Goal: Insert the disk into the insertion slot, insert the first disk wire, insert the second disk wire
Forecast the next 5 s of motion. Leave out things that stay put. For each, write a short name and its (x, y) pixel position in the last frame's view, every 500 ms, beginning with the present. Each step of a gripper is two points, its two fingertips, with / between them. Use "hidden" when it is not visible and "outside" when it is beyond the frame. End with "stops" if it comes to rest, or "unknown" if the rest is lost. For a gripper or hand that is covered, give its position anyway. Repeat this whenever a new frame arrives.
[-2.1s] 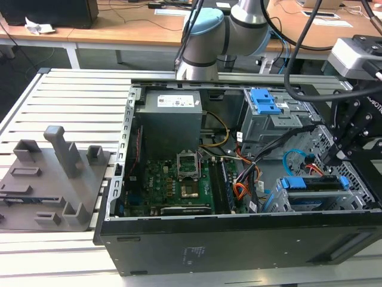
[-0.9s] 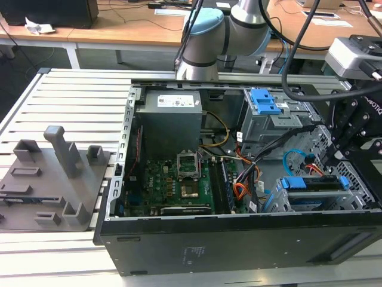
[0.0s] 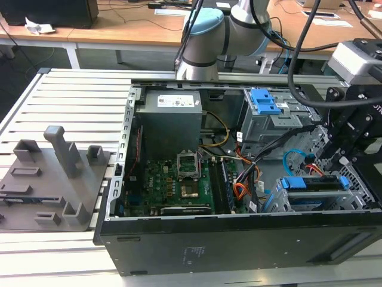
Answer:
gripper: (324, 156)/(331, 166) (324, 156)/(332, 167) (324, 155)/(333, 166) (321, 150)/(330, 160) (317, 143)/(325, 153) (316, 144)/(323, 154) (313, 146)/(321, 156) (311, 148)/(318, 158) (306, 150)/(314, 159) (305, 152)/(312, 161) (307, 155)/(309, 158)

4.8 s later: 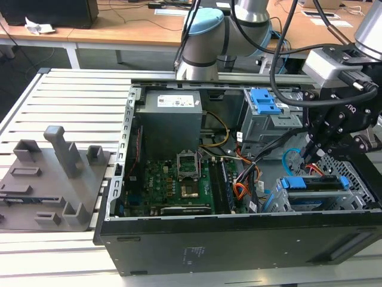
blue SATA data cable: (294, 155) (294, 155) (295, 158) (295, 161) (296, 162) stops
gripper: (307, 155)/(310, 158) (307, 155)/(309, 158) (310, 160)/(312, 163) (312, 166)/(315, 169) (313, 167)/(315, 170) (312, 169)/(314, 172) (311, 170)/(313, 173) stops

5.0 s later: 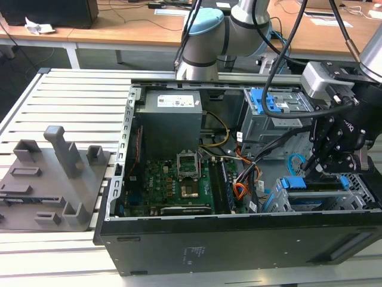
gripper: (309, 170)/(310, 173) (309, 170)/(311, 173) (313, 170)/(314, 173) (314, 170)/(315, 173) (316, 171)/(317, 174) (317, 171)/(318, 175) (317, 173)/(319, 176) (318, 174)/(319, 177) stops

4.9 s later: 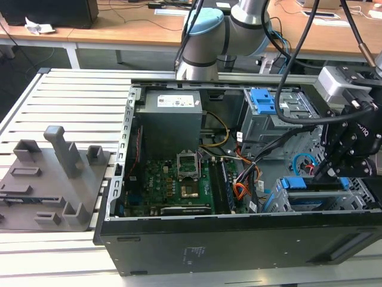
gripper: (320, 174)/(322, 177) (321, 174)/(322, 177) (320, 173)/(322, 177) (317, 171)/(320, 178) (316, 169)/(319, 176) (316, 168)/(319, 175) (315, 167)/(319, 174) (316, 169)/(318, 172) (317, 171)/(319, 174) stops

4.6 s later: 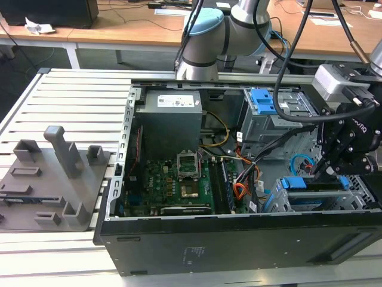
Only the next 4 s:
gripper: (318, 173)/(320, 176) (319, 171)/(320, 174) (319, 172)/(321, 175) (319, 173)/(321, 176) (319, 174)/(320, 177) (318, 175)/(320, 178) (318, 176)/(320, 178) (317, 173)/(321, 180) (326, 164)/(328, 167)

